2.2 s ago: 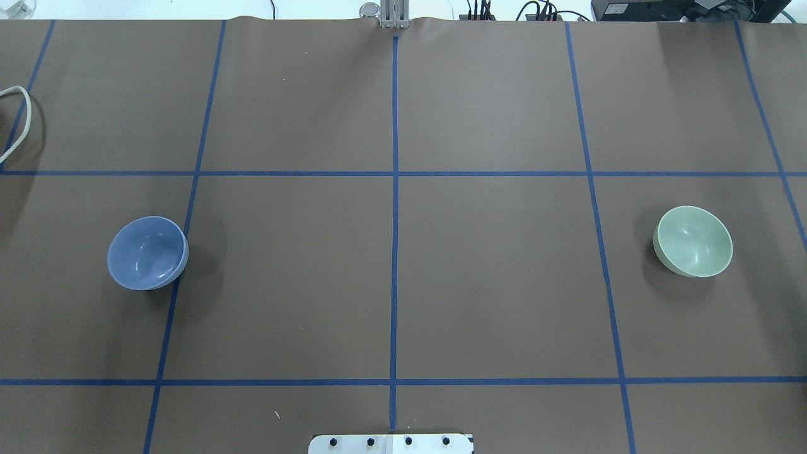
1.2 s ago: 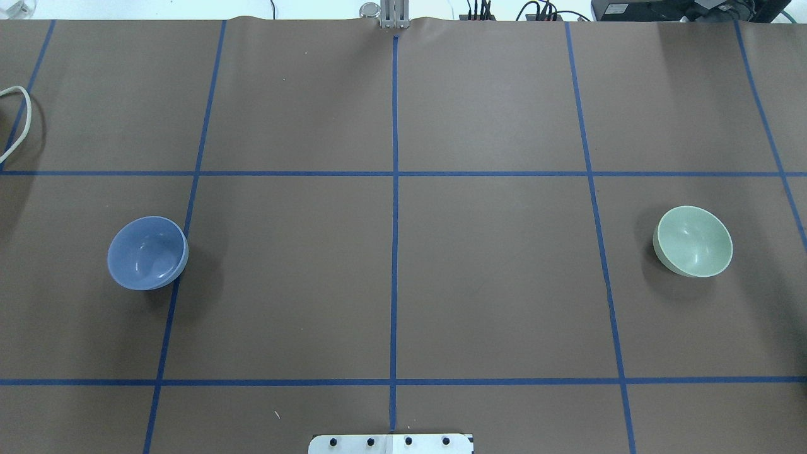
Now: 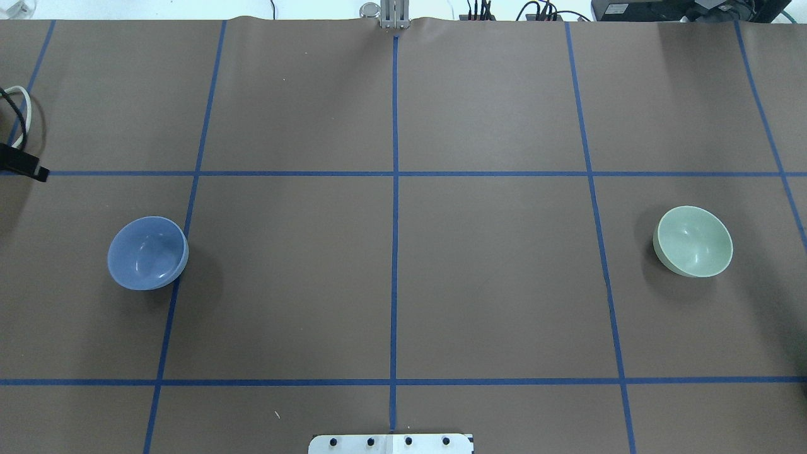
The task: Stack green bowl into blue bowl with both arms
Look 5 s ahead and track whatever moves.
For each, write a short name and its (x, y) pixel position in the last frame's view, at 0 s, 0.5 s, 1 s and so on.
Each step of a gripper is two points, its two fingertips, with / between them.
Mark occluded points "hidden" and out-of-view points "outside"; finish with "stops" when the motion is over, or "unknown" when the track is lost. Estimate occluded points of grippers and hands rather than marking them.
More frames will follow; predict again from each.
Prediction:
blue bowl: (148, 253) (148, 253) (148, 253) (148, 253) (151, 250) (174, 249) (276, 215) (362, 221) (386, 234) (395, 240) (393, 241)
robot's left gripper: outside/(41, 175) (78, 213)/(120, 224) (106, 232)/(130, 240) (115, 237)/(124, 240) (118, 238)/(123, 239) (139, 238)/(141, 238) (237, 210)/(239, 210) (324, 220)/(326, 220) (350, 233)/(352, 233) (357, 238)/(364, 238) (337, 220)/(380, 221)

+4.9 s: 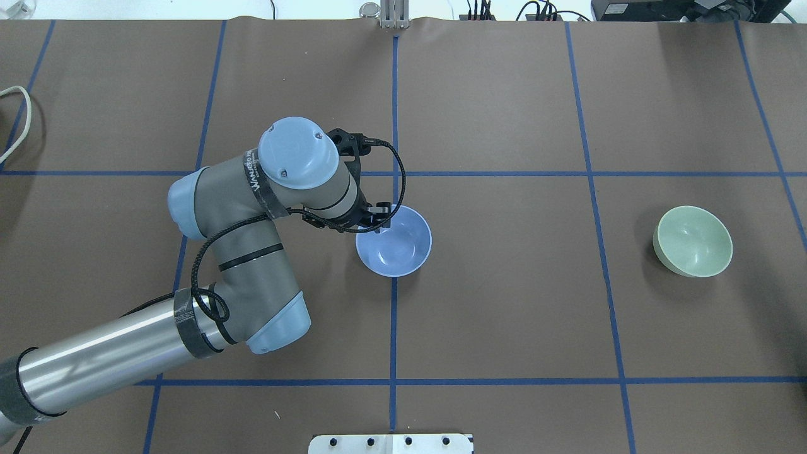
green bowl: (692, 242) (692, 242) (692, 242) (692, 242) (692, 242) (692, 242) (691, 241) (680, 232) (662, 215) (587, 159) (518, 185)
robot's left gripper: (343, 224)/(379, 225) (233, 158)/(282, 167) outside/(13, 107) outside outside outside outside outside outside outside outside
robot's right gripper: outside outside (797, 161)/outside (733, 181)/(781, 179) (702, 208)/(748, 202) (704, 224)/(740, 217) (714, 231)/(724, 229) (711, 231)/(713, 230) (694, 215)/(696, 214) (618, 162)/(620, 163) (494, 176)/(497, 176)

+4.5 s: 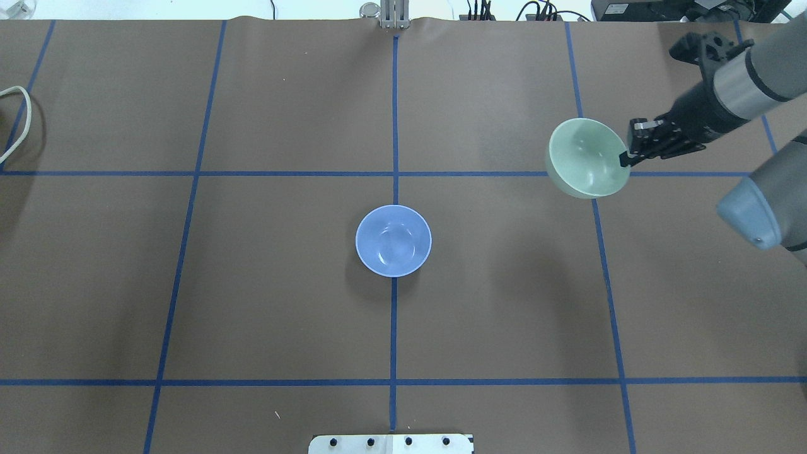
green bowl: (588, 159) (519, 185) (450, 210) (388, 233) stops
robot's right gripper: (619, 163)/(621, 163) (495, 175)/(497, 176) (432, 227)/(434, 228) (426, 238)/(428, 238) (429, 241)/(432, 241) (424, 242)/(426, 242) (424, 243)/(427, 243) (422, 229)/(441, 231) (448, 170)/(497, 178) (581, 107)/(631, 107) (749, 92)/(801, 91)

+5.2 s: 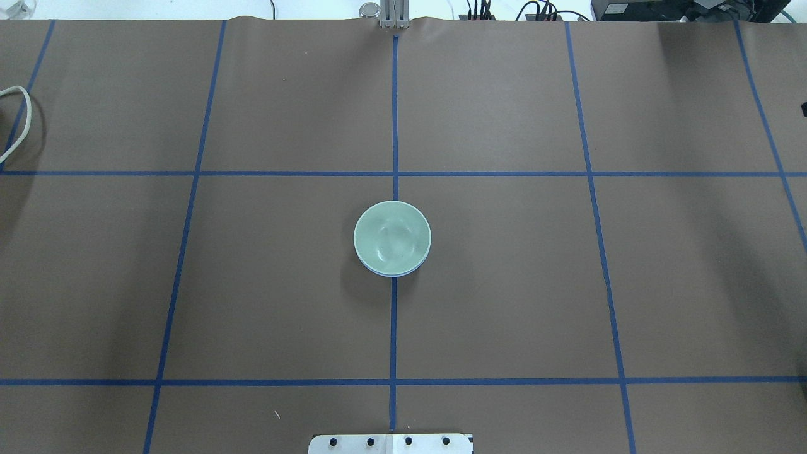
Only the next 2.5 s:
robot's right gripper: (802, 110)/outside outside outside stops

